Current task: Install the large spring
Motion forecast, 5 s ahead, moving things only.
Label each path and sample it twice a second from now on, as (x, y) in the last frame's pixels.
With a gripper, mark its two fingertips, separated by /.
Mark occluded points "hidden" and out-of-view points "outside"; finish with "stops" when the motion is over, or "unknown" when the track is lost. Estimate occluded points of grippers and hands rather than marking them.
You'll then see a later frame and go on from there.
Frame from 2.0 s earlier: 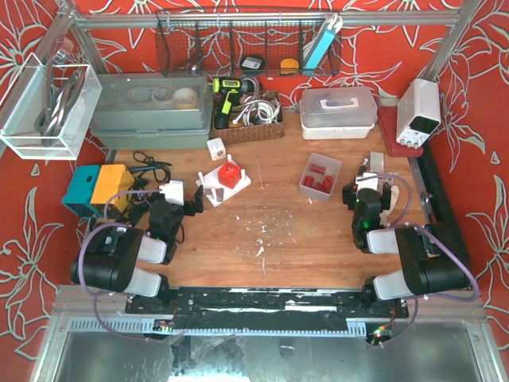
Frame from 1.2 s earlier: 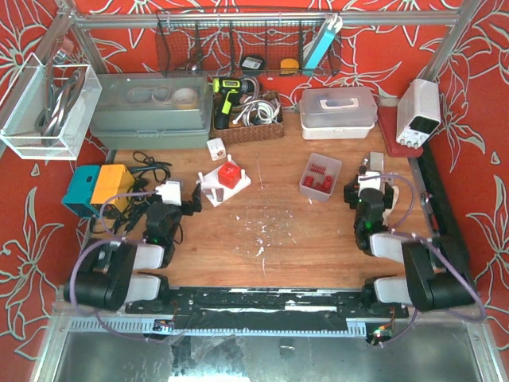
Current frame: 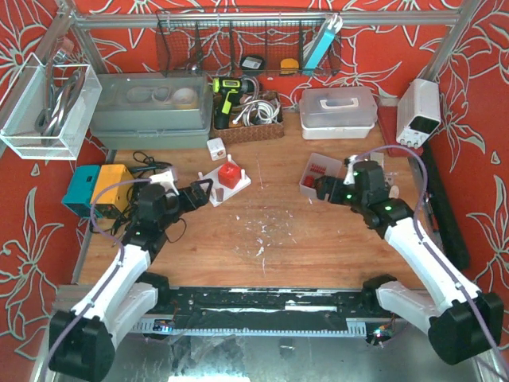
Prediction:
red block: (229, 174) (229, 174) (229, 174) (229, 174) (229, 174) (229, 174) (231, 174) (233, 167) (195, 156) hidden hidden
robot's left gripper: (192, 188)/(211, 181) (209, 177)/(233, 179) (218, 167)/(240, 174) (219, 173)/(241, 182) (217, 171)/(241, 182) (216, 170)/(239, 180) (221, 170)/(237, 178) (222, 164)/(238, 171) (186, 159)/(205, 159) (168, 168)/(185, 163) (165, 170)/(183, 162)
robot's right gripper: (315, 183)/(341, 187) (289, 203)/(317, 194) stops

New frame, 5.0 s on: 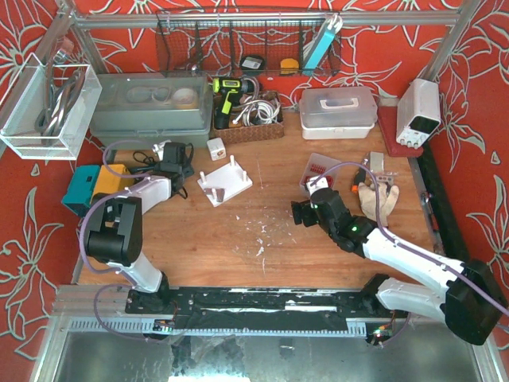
robot's left gripper: (165, 170)/(183, 162) (163, 170)/(184, 160) (169, 178)/(187, 164) (216, 181)/(229, 181) (226, 182)/(237, 185) (217, 180)/(227, 183) (219, 183)/(228, 185) (220, 185)/(228, 188) (224, 178)/(234, 182) (222, 188)/(228, 191) (218, 190)/(225, 193)

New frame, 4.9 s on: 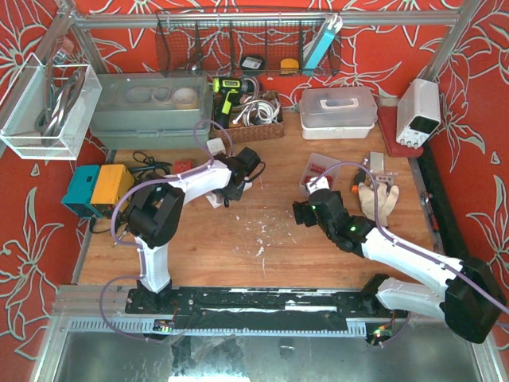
grey metal bracket: (215, 195) (215, 195) (215, 195) hidden hidden hidden hidden hidden hidden (171, 209) (171, 209)
robot's left gripper: (219, 189)/(226, 192) (220, 192)/(227, 195) (223, 192)/(227, 193) (228, 188)/(231, 189) (222, 174)/(226, 175) (178, 192)/(181, 191) (175, 204)/(178, 203) (164, 194)/(186, 182) (209, 181)/(232, 181) (245, 201)/(265, 216) (237, 193)/(259, 209)
robot's right gripper: (295, 203)/(324, 194) (295, 203)/(324, 194) (296, 203)/(325, 194) (296, 203)/(325, 194) (296, 203)/(325, 194) (296, 203)/(325, 194) (296, 203)/(325, 194) (299, 202)/(329, 194) (311, 185)/(342, 179) (318, 175)/(335, 169) (319, 173)/(330, 167)

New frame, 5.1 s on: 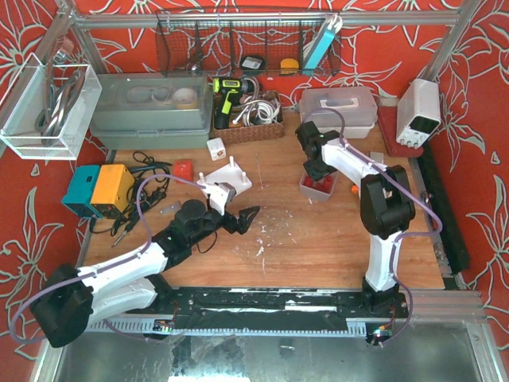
large red spring: (328, 182) (328, 182) (328, 182) (328, 181) (328, 178) (330, 172) hidden (284, 205) hidden hidden hidden
robot's left gripper: (236, 192)/(258, 208) (236, 192)/(258, 208) (236, 192)/(258, 208) (235, 192)/(258, 207) (234, 191)/(257, 206) (231, 194)/(251, 207) (248, 210)/(256, 226) (267, 209)/(276, 231) (276, 205)/(284, 224) (277, 208)/(281, 217) (277, 209)/(282, 218)
robot's right gripper: (320, 176)/(331, 169) (323, 180)/(335, 173) (323, 182)/(332, 177) (323, 180)/(330, 176) (324, 176)/(332, 172) (325, 169)/(334, 165) (308, 187)/(316, 182) (285, 200)/(294, 195) (274, 209)/(282, 203) (269, 214)/(277, 208) (269, 214)/(277, 208)

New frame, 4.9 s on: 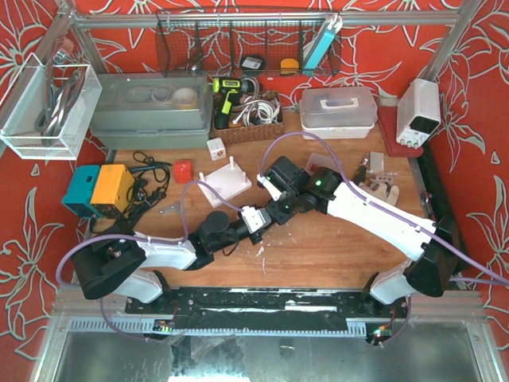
large red spring: hidden (271, 217) (257, 195) (226, 160) (230, 157) (230, 148) (231, 146) (231, 148) (230, 151) hidden hidden
robot's left gripper: (277, 209)/(282, 218) (274, 213)/(279, 222) (255, 189)/(262, 196) (225, 157)/(233, 159) (228, 155)/(235, 157) (229, 146)/(236, 148) (229, 145)/(236, 146) (229, 146)/(236, 147) (228, 150)/(235, 151) (224, 153)/(236, 155) (222, 146)/(236, 148)
robot's right gripper: (269, 214)/(277, 208) (266, 209)/(280, 199) (295, 189)/(327, 176) (303, 196)/(335, 185) (303, 197)/(335, 187) (303, 197)/(335, 188) (305, 195)/(338, 187) stops

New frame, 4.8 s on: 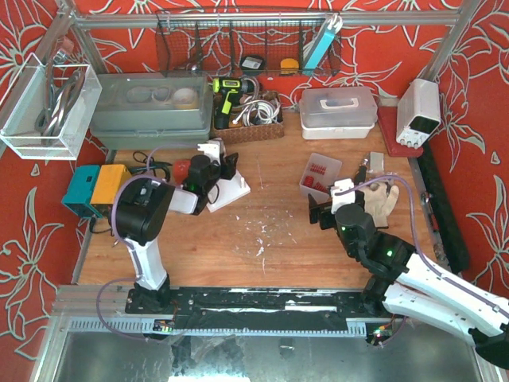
large red spring: (321, 188) (321, 188) (321, 188) (321, 188) (321, 188) (321, 188) (321, 188) (322, 188) (323, 190) hidden (296, 189)
robot's left gripper: (223, 153)/(237, 154) (214, 149)/(237, 153) (237, 196)/(257, 207) (228, 200)/(251, 212) (226, 198)/(248, 210) (226, 198)/(248, 210) (225, 198)/(248, 209) (224, 197)/(247, 208) stops
robot's right gripper: (310, 195)/(343, 187) (308, 196)/(340, 188) (310, 179)/(336, 175) (316, 167)/(326, 163) (317, 172)/(327, 167) (320, 187)/(329, 182) (319, 189)/(327, 185) (319, 189)/(327, 185) (319, 191)/(326, 187) (320, 176)/(328, 172) (297, 185)/(304, 179)

